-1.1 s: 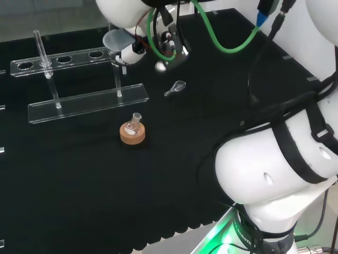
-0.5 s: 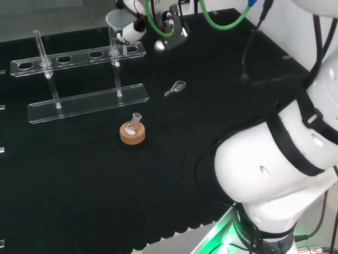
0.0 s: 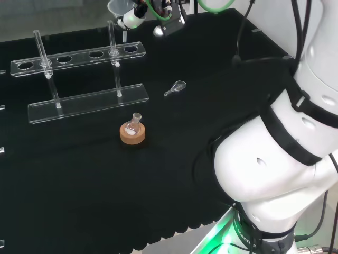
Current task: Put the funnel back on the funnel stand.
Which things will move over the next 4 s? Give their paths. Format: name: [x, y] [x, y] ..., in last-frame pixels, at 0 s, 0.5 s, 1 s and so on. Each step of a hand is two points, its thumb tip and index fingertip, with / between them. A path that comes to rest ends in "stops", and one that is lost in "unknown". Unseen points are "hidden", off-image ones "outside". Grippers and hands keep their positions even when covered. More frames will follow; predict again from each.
translucent plastic funnel: [122, 14] [122, 14] [124, 18] [126, 23] [128, 28] [129, 36] [129, 43] stops
five-fingered robot hand: [117, 24]/[125, 4] [116, 23]/[125, 4] [118, 27]/[126, 8] [121, 31]/[127, 12] [124, 35]/[128, 16] [125, 42]/[125, 15] [126, 48]/[123, 14] [124, 50]/[122, 11] [129, 44]/[129, 6]

